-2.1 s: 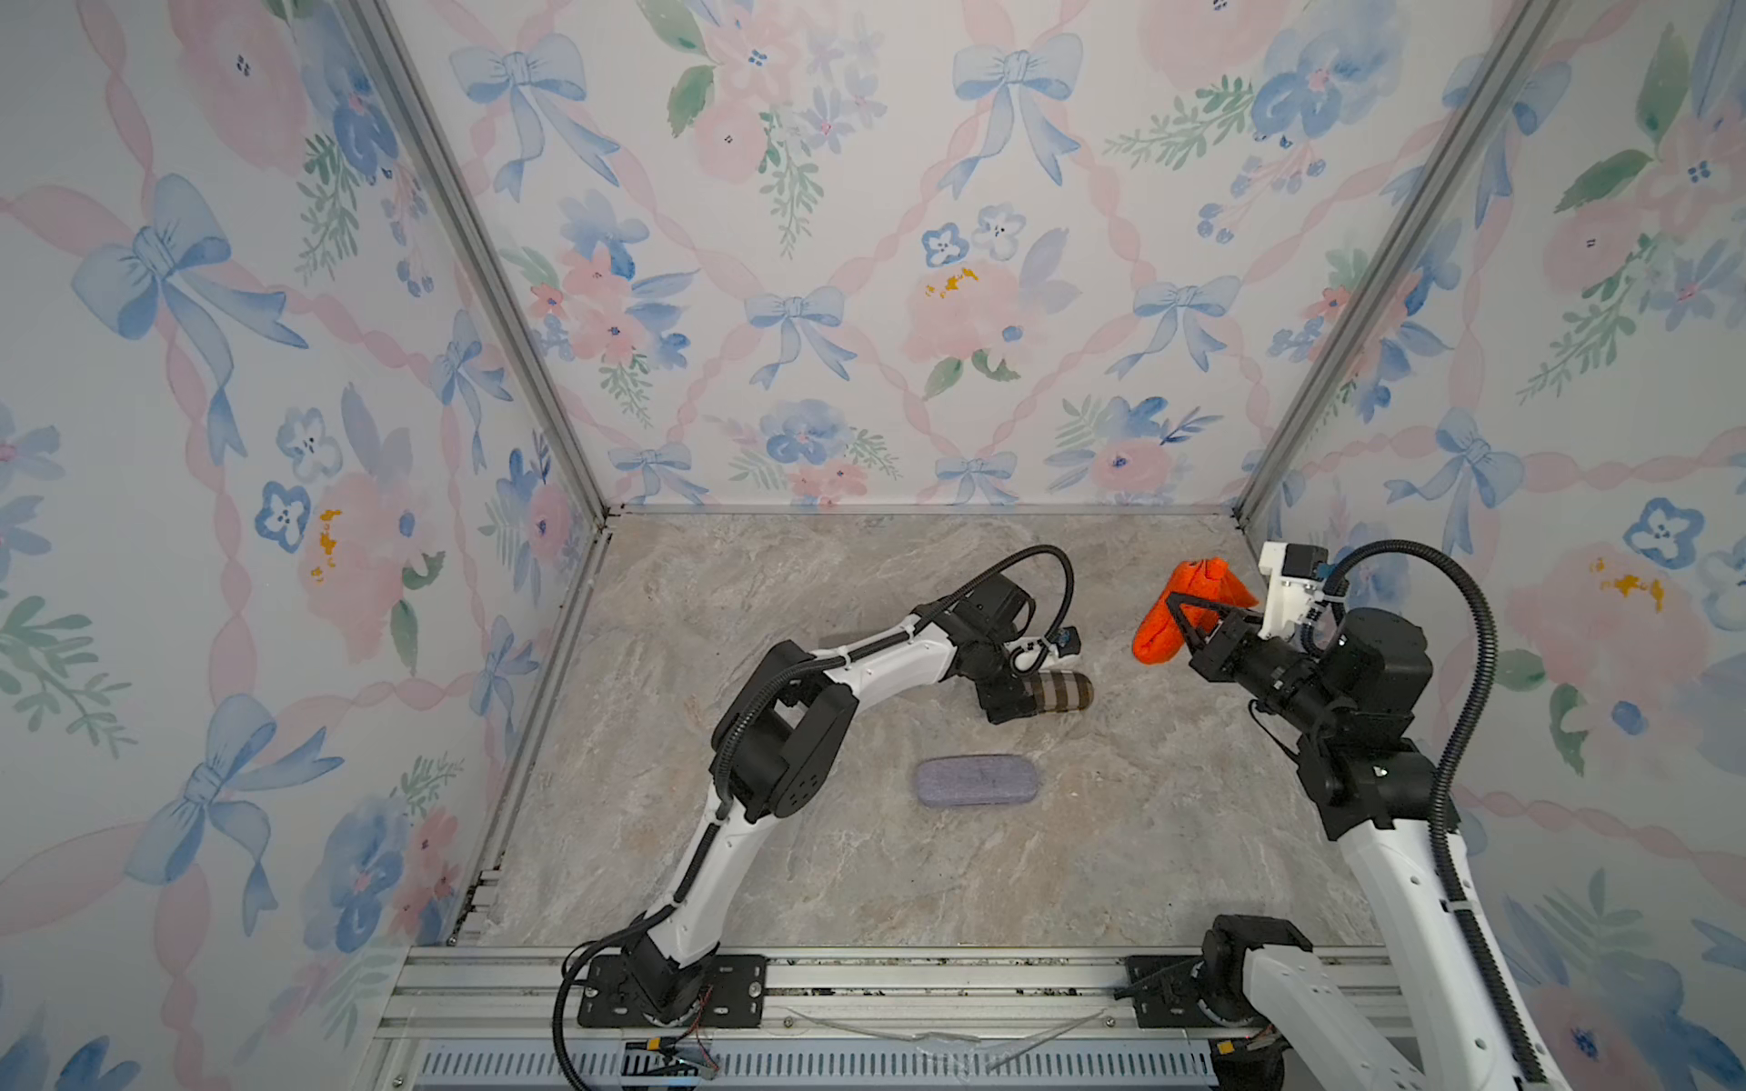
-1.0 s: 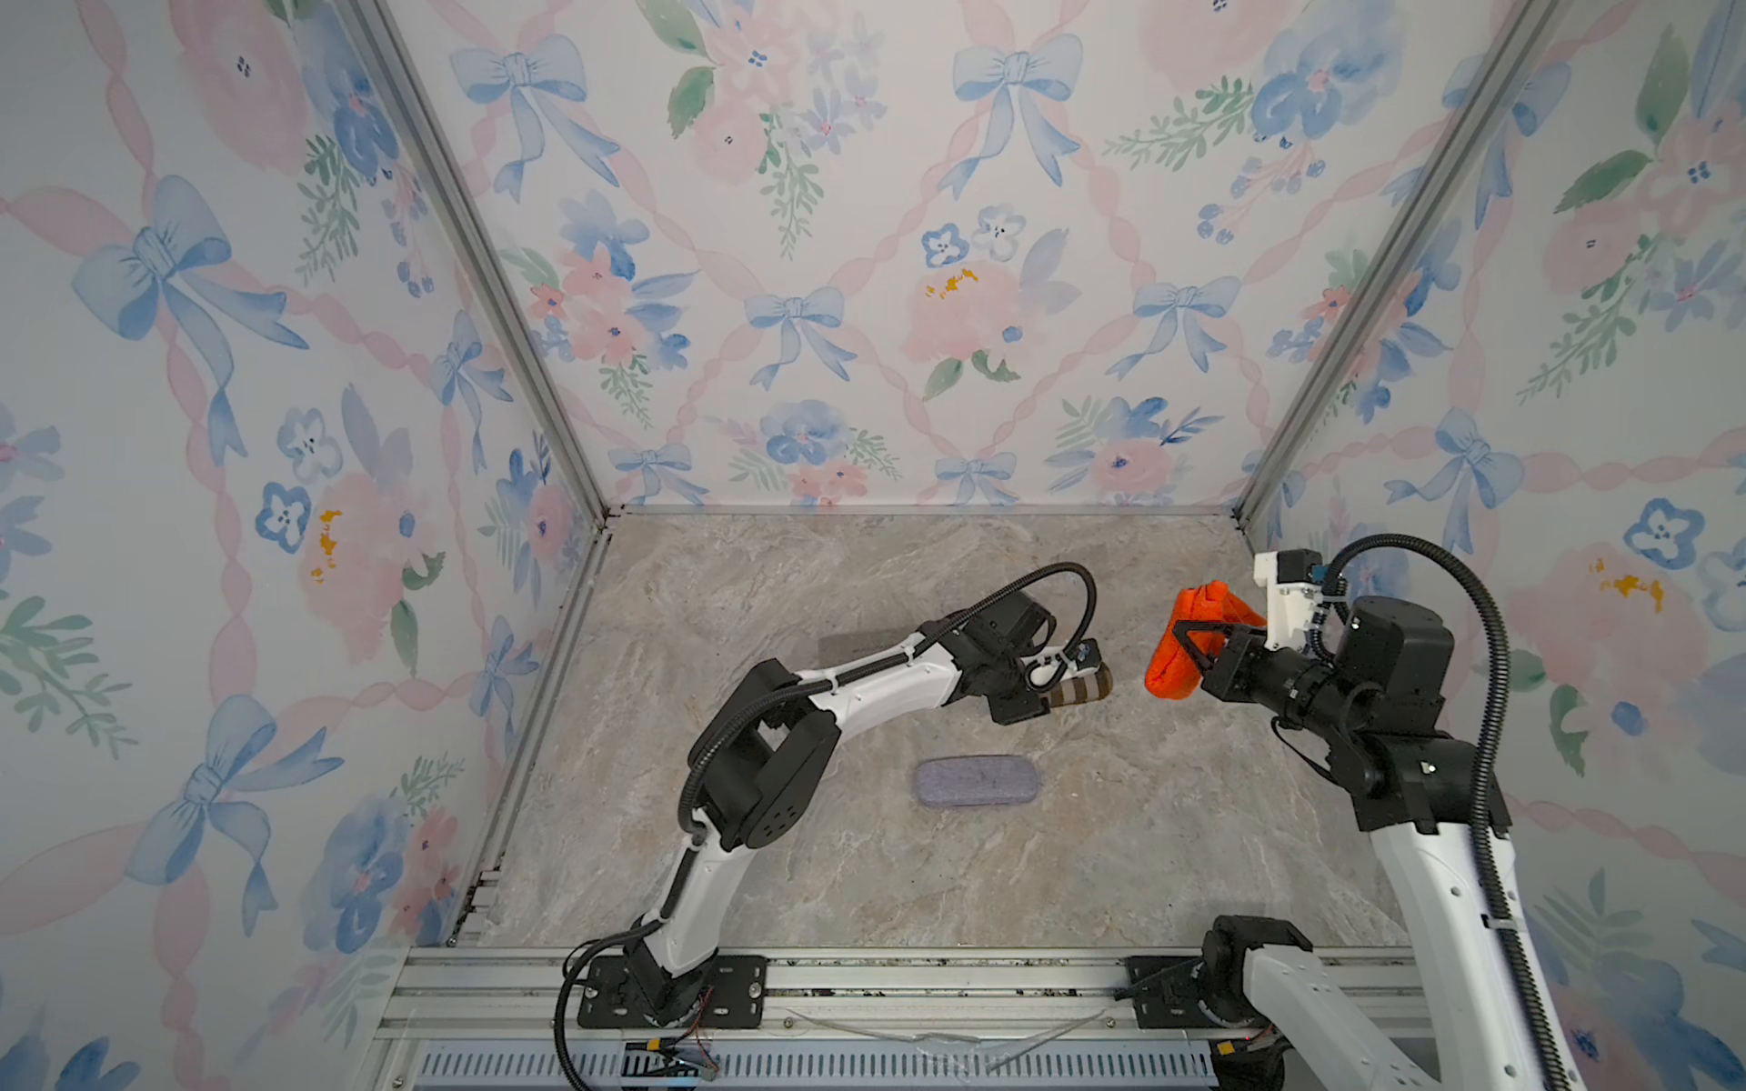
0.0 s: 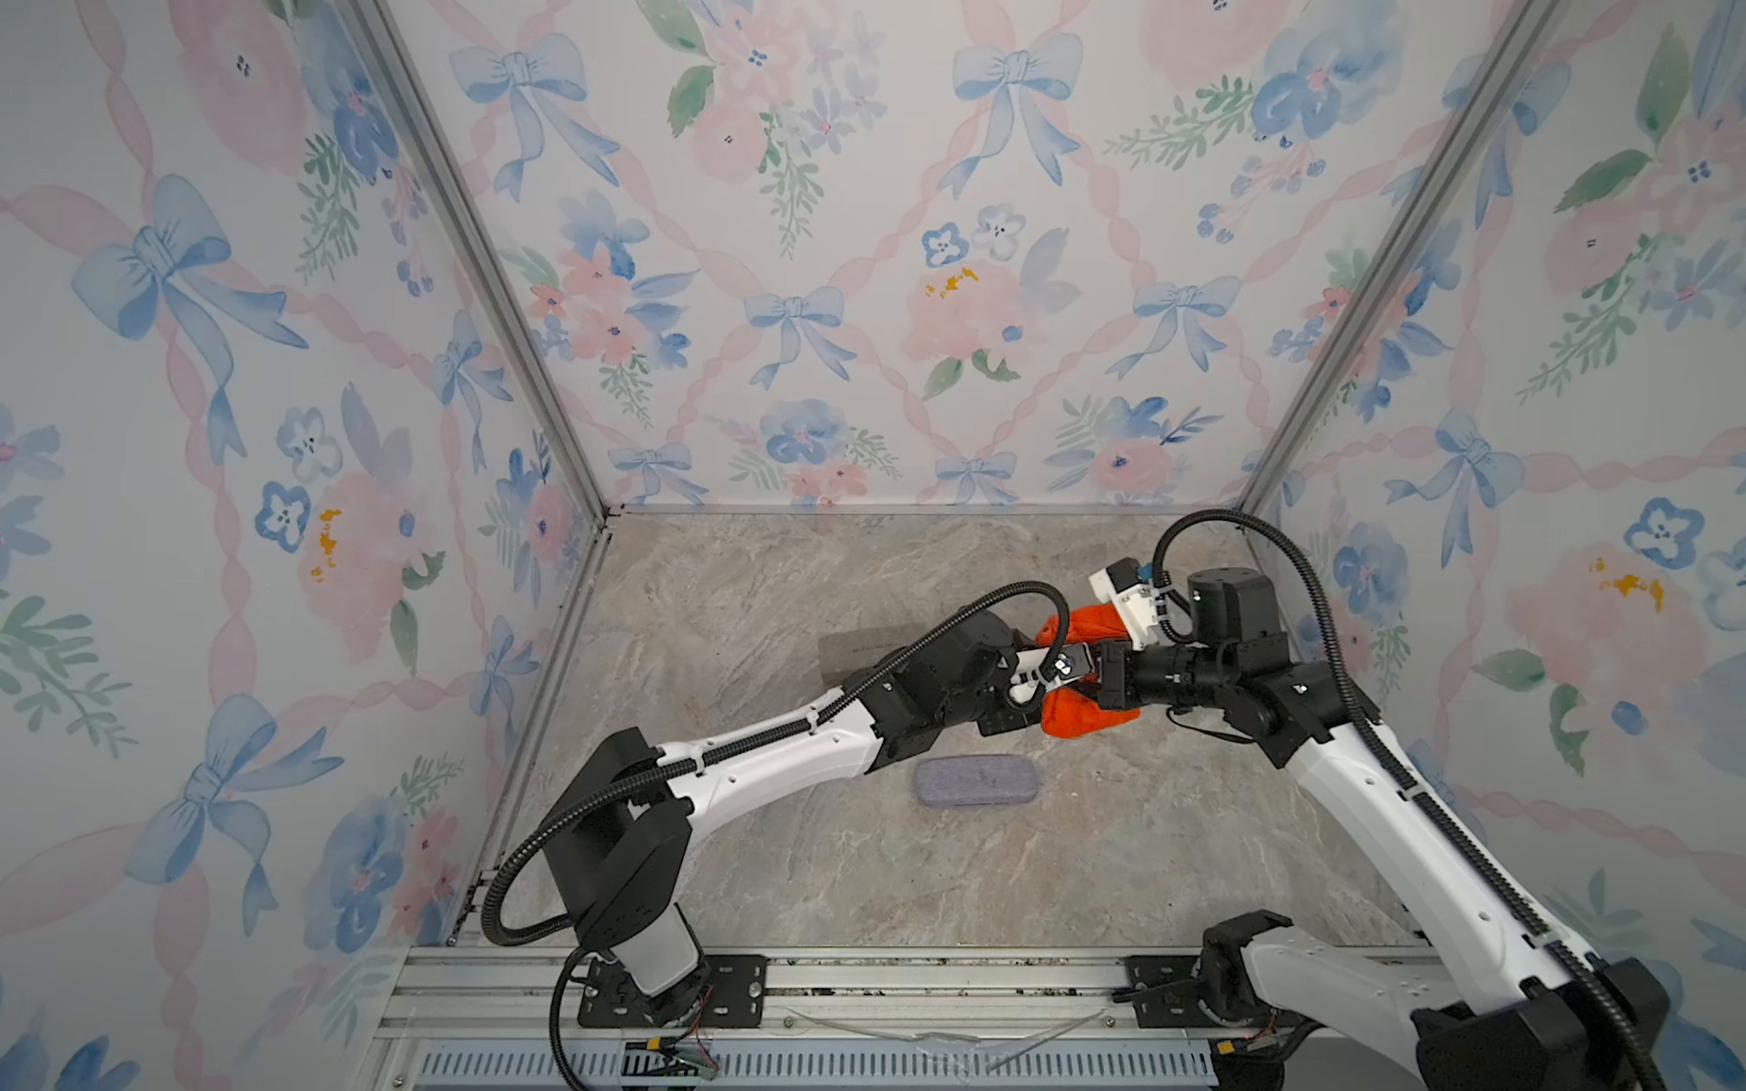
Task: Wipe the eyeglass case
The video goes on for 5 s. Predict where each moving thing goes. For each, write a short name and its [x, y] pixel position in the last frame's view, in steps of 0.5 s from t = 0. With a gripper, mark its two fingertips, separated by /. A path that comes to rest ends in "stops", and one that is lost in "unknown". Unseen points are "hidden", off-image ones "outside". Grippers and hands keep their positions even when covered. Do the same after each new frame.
plaid eyeglass case: [1050, 685] [1039, 679] [1037, 677] [1034, 676] [1031, 674] [1029, 676] [1026, 674] [1004, 649] stops
orange cloth: [1091, 671] [1099, 660] [1076, 646] [1052, 631] [1029, 616] [1015, 620] [1031, 622] [1110, 627] [1066, 662] stops
robot's left gripper: [1036, 649]/[1051, 696] [1025, 654]/[1041, 700] [1009, 660]/[1026, 706] [1008, 655]/[1023, 701] [1000, 649]/[1013, 693] [997, 648]/[1009, 691] [997, 649]/[1007, 693] [973, 635]/[988, 679] [980, 620]/[1004, 663] [988, 638]/[1011, 674] [990, 648]/[1011, 680]
robot's right gripper: [1052, 666]/[1054, 666] [1066, 652]/[1069, 652] [1070, 647]/[1072, 647] [1100, 551]/[1102, 552] [1030, 615]/[1032, 617] [1018, 631]/[1020, 632] [1052, 625]/[1055, 627] [1123, 632]/[1126, 634] [1066, 664]/[1069, 662] [1051, 651]/[1054, 648] [1051, 644]/[1054, 642]

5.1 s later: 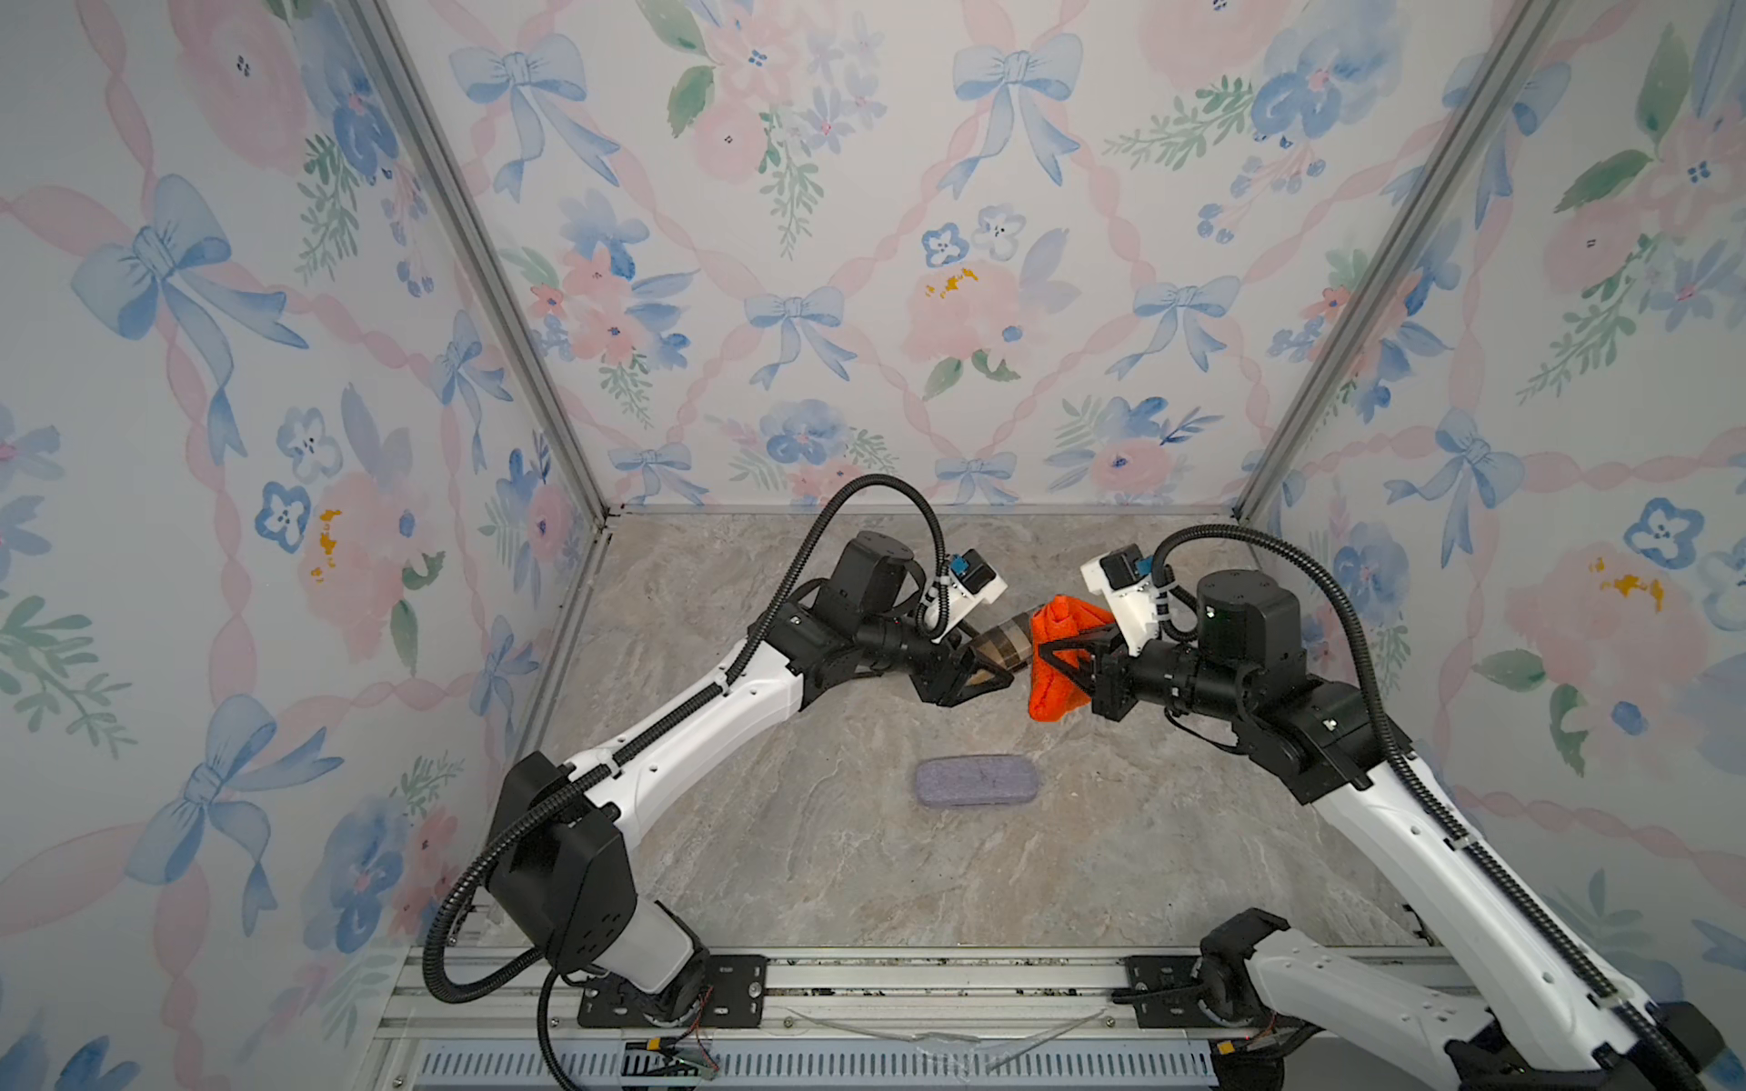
plaid eyeglass case: [1007, 644] [1009, 657] [1001, 661] [1001, 663] [996, 657] [1009, 657] [963, 603] [984, 608] [1037, 660] [1039, 682] [1039, 690]
orange cloth: [1067, 655] [1064, 625] [1046, 627] [1056, 611] [1043, 596] [1034, 578] [1048, 616] [1102, 615] [1140, 649] [1151, 660] [1149, 663]
robot's left gripper: [990, 651]/[1011, 682] [988, 660]/[1008, 691] [981, 667]/[997, 701] [969, 664]/[987, 703] [973, 656]/[993, 697] [971, 651]/[992, 693] [935, 605]/[964, 639] [940, 608]/[965, 647] [1005, 641]/[1016, 682] [1029, 661]/[1034, 699] [1028, 666]/[1033, 712]
robot's right gripper: [1037, 649]/[1040, 647] [1027, 617]/[1030, 615] [1086, 575]/[1090, 573] [1048, 611]/[1050, 611] [1040, 597]/[1041, 597] [1032, 579]/[1032, 580] [1046, 614]/[1046, 616] [1106, 598]/[1107, 600] [1133, 642]/[1136, 643] [1145, 652]/[1149, 653] [1144, 654]/[1148, 655]

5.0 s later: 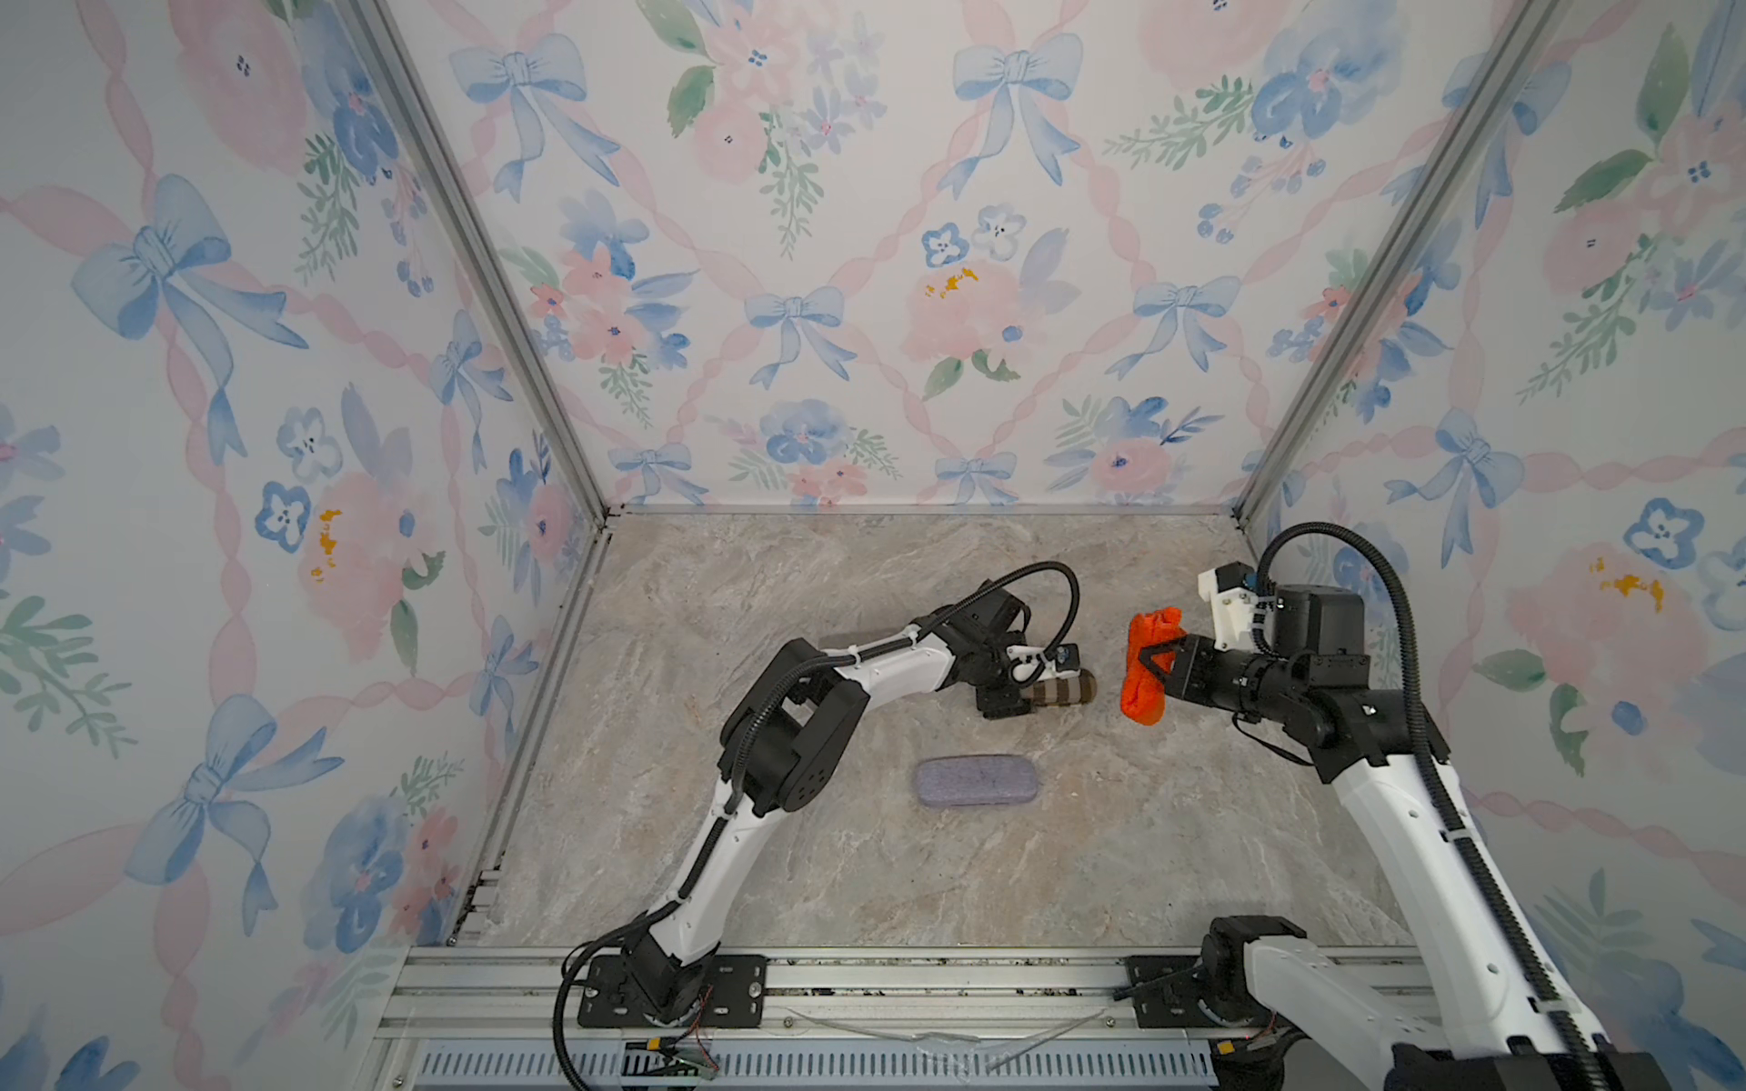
gray rectangular eyeglass case: [873, 652] [873, 652] [873, 652] [873, 652] [873, 652] [874, 654] [876, 660] [876, 663] [876, 666] [881, 658] [919, 646]
orange cloth: [1149, 663] [1151, 649] [1129, 631] [1106, 614] [1085, 605] stops
robot's left gripper: [1028, 666]/[1033, 712] [1026, 635]/[1038, 697] [903, 502]/[957, 551] [839, 574]/[874, 623] [844, 615]/[866, 661] [852, 621]/[873, 666] [849, 639]/[872, 684] [850, 647]/[874, 693] [841, 662]/[865, 705] [841, 666]/[860, 697] [880, 628]/[902, 666]
robot's right gripper: [1144, 654]/[1148, 655] [1145, 643]/[1149, 644] [1141, 614]/[1145, 615] [1091, 599]/[1094, 601] [1069, 589]/[1072, 590] [1067, 590]/[1070, 591] [1066, 593]/[1069, 595] stops

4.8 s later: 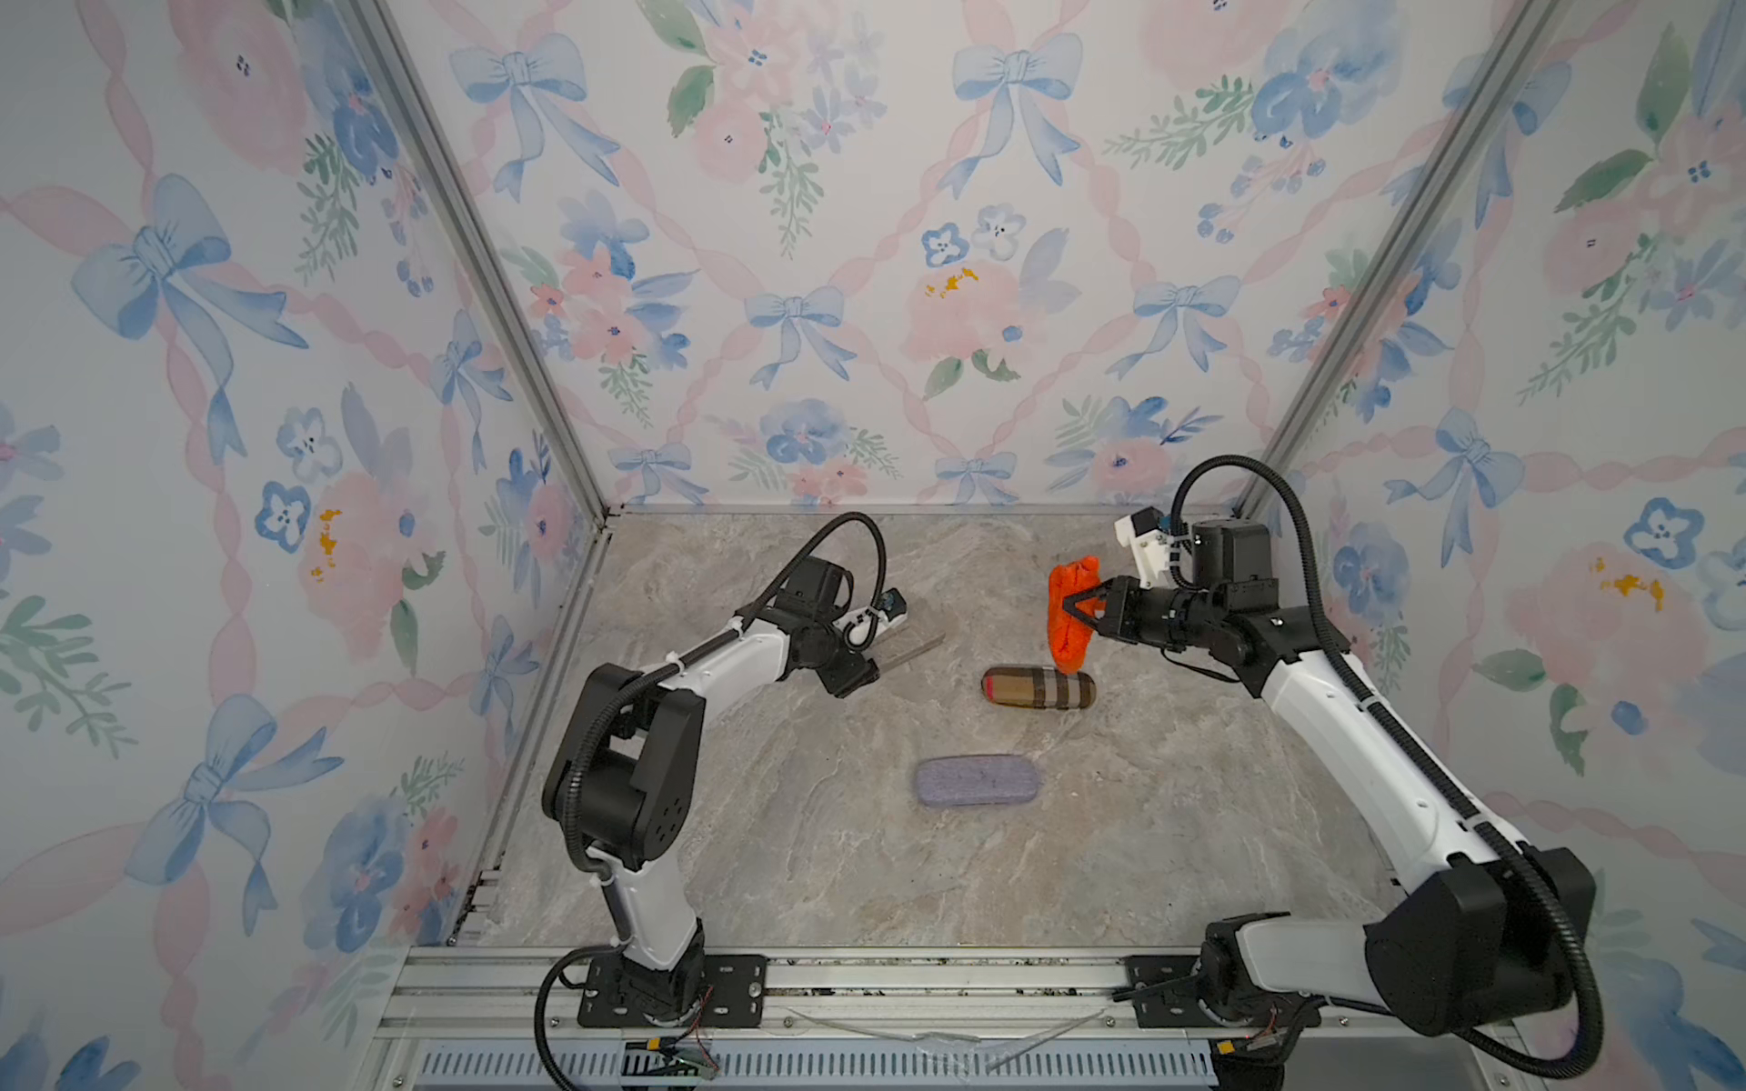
gray rectangular eyeglass case: [892, 644] [974, 649] [968, 653] [962, 657] [960, 655] [957, 655] [952, 654] [958, 649] [963, 644] [961, 675] [939, 658]
orange cloth: [1072, 611] [1110, 570] [1050, 610] [989, 649] [989, 628] [1004, 608] [995, 605] [1024, 556] [1053, 507] [983, 604] [927, 612]
robot's left gripper: [853, 643]/[874, 678] [928, 632]/[948, 676] [942, 628]/[965, 676] [927, 628]/[952, 676] [930, 624]/[956, 673] [921, 630]/[948, 678] [914, 632]/[941, 679] [899, 631]/[927, 677] [922, 637]/[939, 687] [920, 656]/[926, 702] [918, 639]/[927, 685]
robot's right gripper: [1065, 604]/[1068, 605] [1106, 565]/[1109, 566] [1015, 615]/[1017, 615] [964, 649]/[967, 648] [957, 638]/[960, 637] [988, 606]/[992, 605] [996, 592]/[999, 592] [1036, 583]/[1039, 584] [1059, 503]/[1062, 503] [976, 618]/[979, 619] [936, 610]/[939, 610]

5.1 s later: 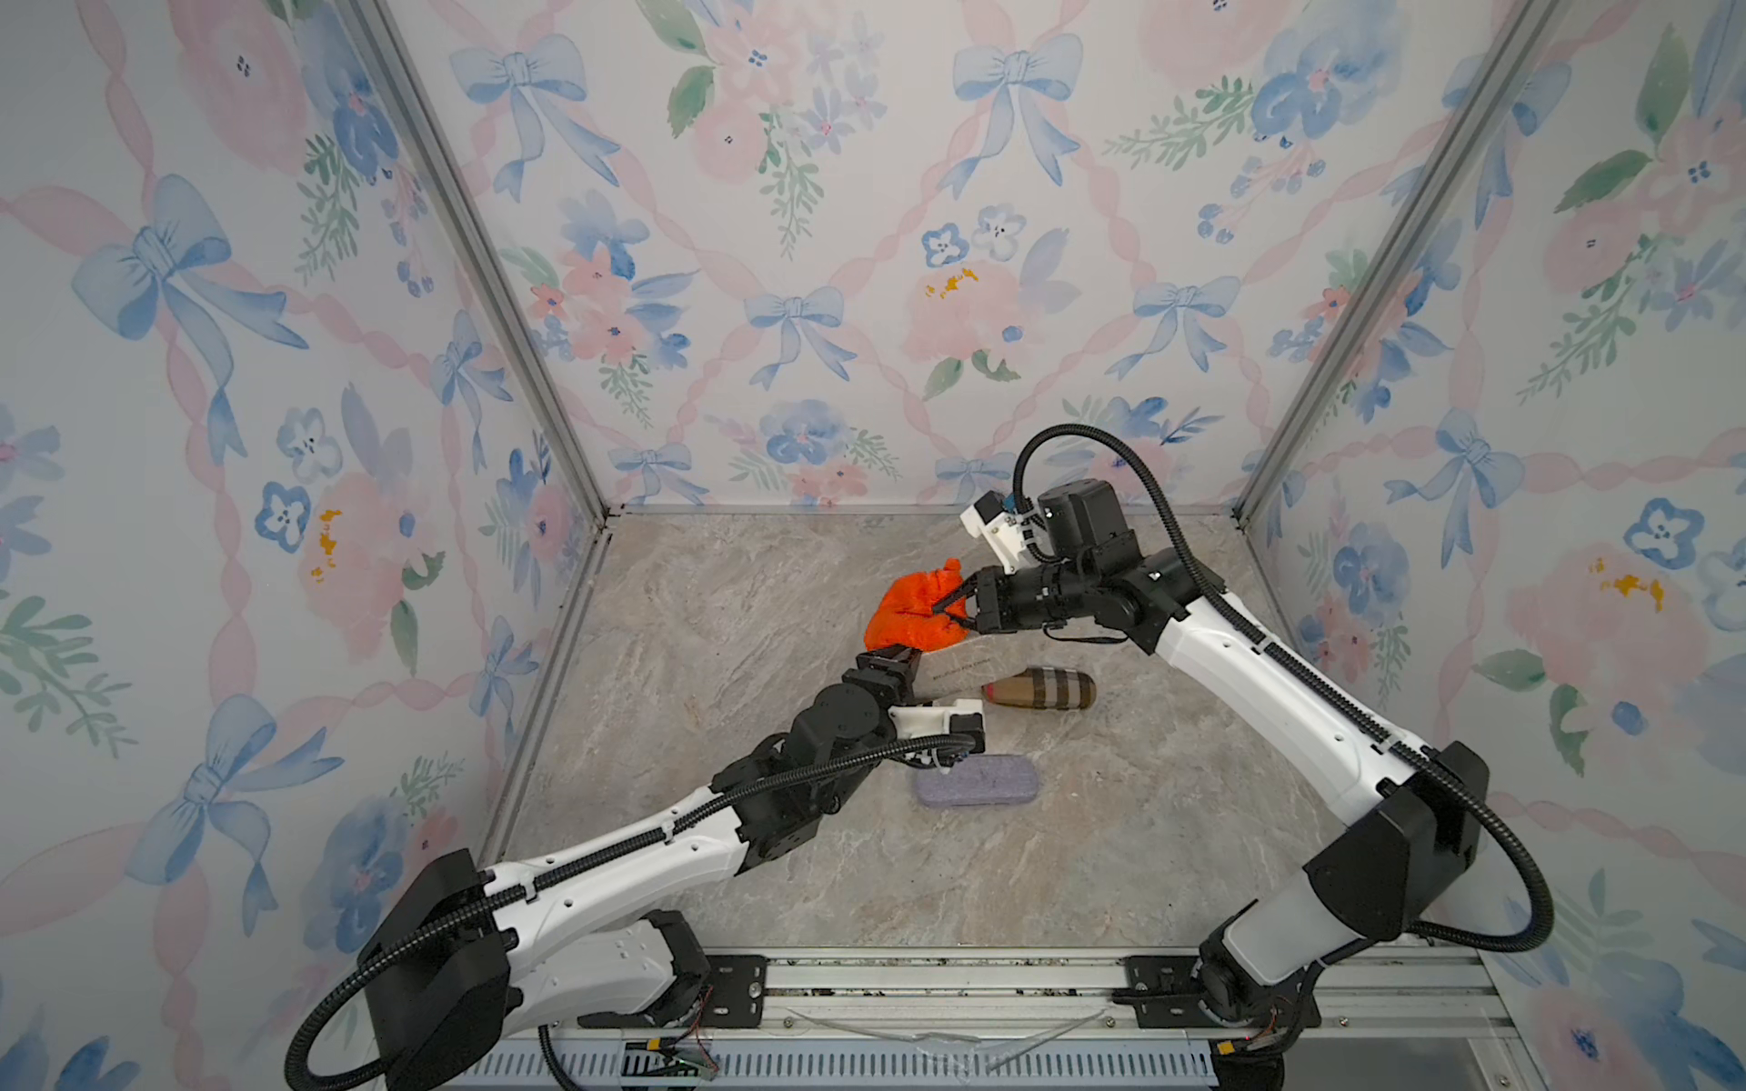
gray rectangular eyeglass case: [936, 655] [941, 657] [937, 622] [936, 598] [953, 614] [956, 614] [953, 608] [950, 604] [953, 608] [960, 609] [953, 626]
orange cloth: [919, 611] [949, 608] [1022, 601] [1064, 602] [982, 641] [1001, 630] [1003, 614] [1013, 598] [1060, 568] [1072, 579] [1026, 592]
robot's left gripper: [918, 640]/[927, 686] [921, 639]/[929, 685] [903, 630]/[915, 675] [877, 596]/[911, 642] [928, 624]/[944, 656] [921, 629]/[937, 655] [918, 628]/[935, 653] [909, 625]/[928, 648] [908, 626]/[925, 651] [917, 629]/[929, 663] [908, 646]/[923, 672]
robot's right gripper: [937, 610]/[940, 611] [969, 612]/[972, 612] [1057, 604]/[1060, 605] [1061, 605]/[1064, 603] [962, 644]/[965, 639] [936, 653]/[939, 649] [937, 644]/[939, 640] [951, 625]/[954, 621] [1048, 562]/[1052, 560] [1050, 581]/[1052, 580] [1011, 590]/[1014, 589]

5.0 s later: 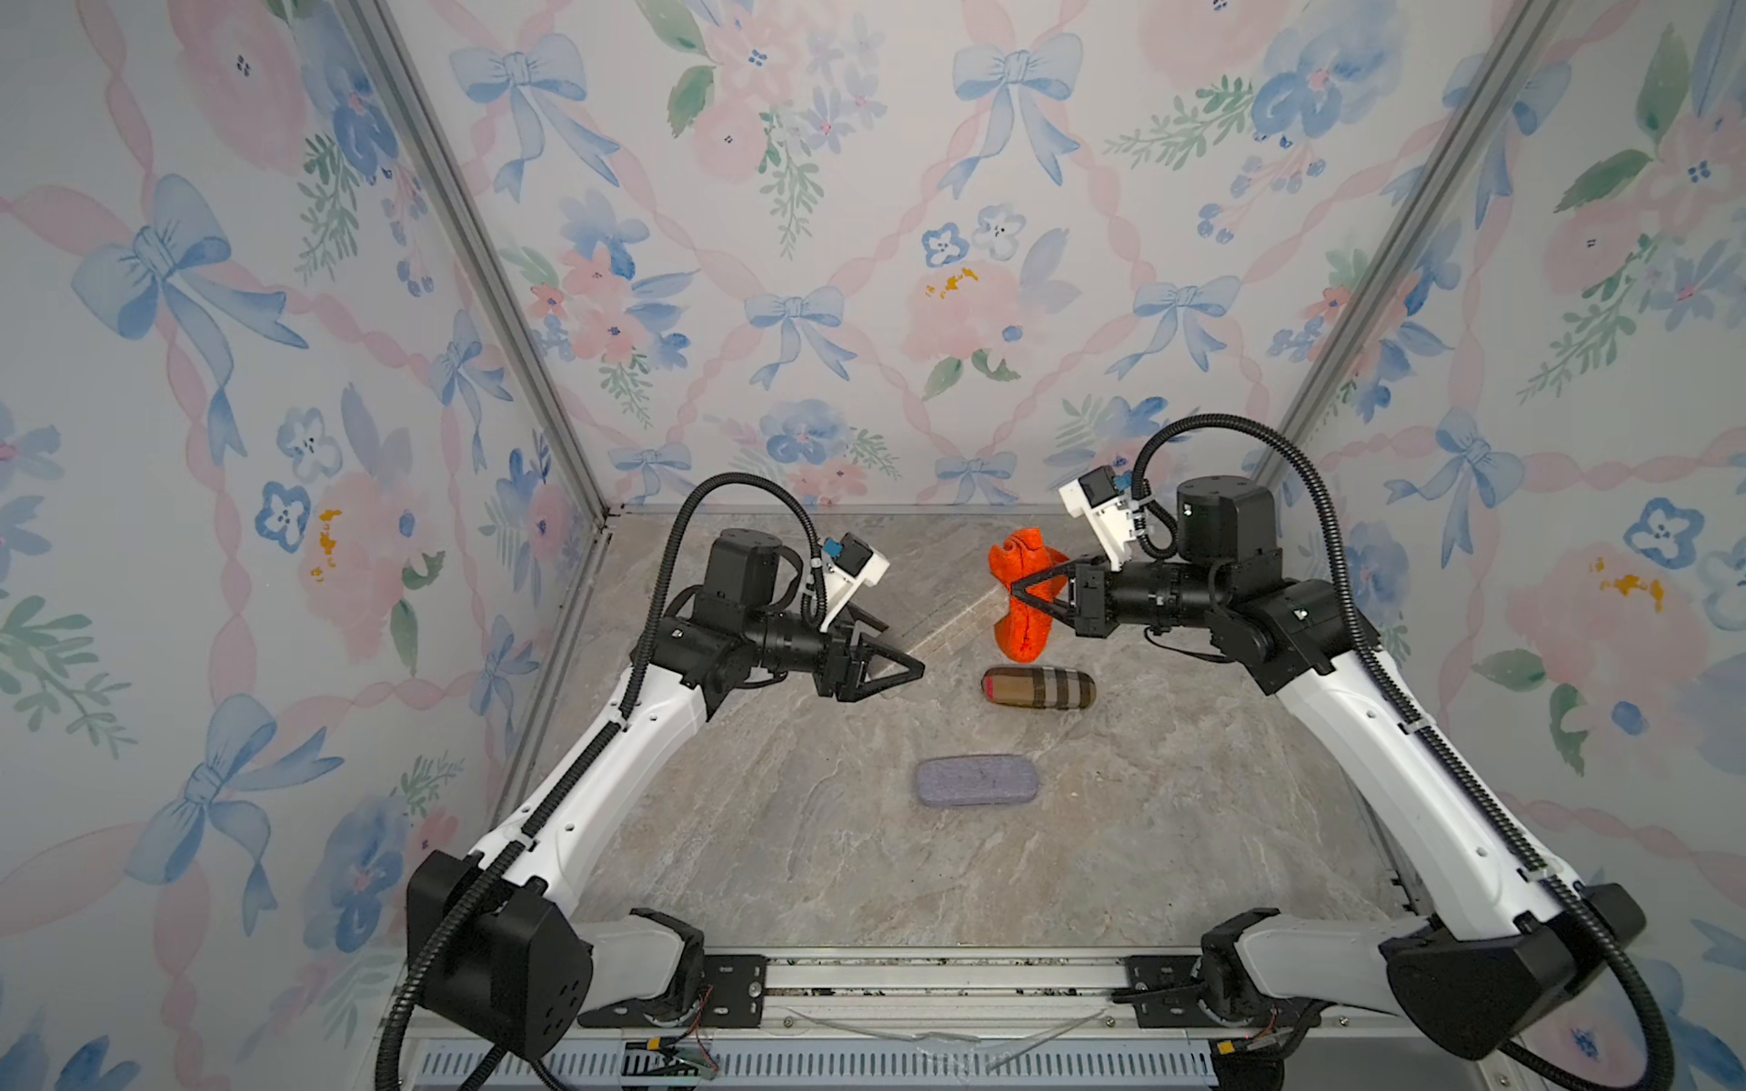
gray rectangular eyeglass case: [952, 625] [963, 638] [974, 652] [978, 662] [980, 673] [982, 677] [982, 644] [982, 610] [981, 580] [974, 578] [965, 582]
orange cloth: [1026, 592] [1025, 598] [1023, 604] [1020, 600] [1016, 593] [1012, 588] [1013, 603] [1014, 617] [1009, 627] [1008, 595] [1033, 559]
robot's left gripper: [906, 645]/[921, 670] [910, 667]/[924, 691] [924, 682]/[935, 707] [932, 672]/[943, 705] [935, 689]/[951, 721] [929, 690]/[942, 727] [926, 685]/[941, 722] [929, 679]/[945, 717] [945, 610]/[959, 634] [948, 632]/[955, 657] [938, 601]/[950, 612]
robot's right gripper: [1010, 590]/[1012, 588] [1000, 603]/[1002, 601] [1010, 610]/[1012, 607] [1031, 595]/[1034, 593] [991, 606]/[993, 605] [1017, 587]/[1018, 585] [1013, 608]/[1014, 607] [1006, 583]/[1007, 583] [990, 627]/[990, 623] [1008, 552]/[1010, 549] [968, 616]/[969, 612]

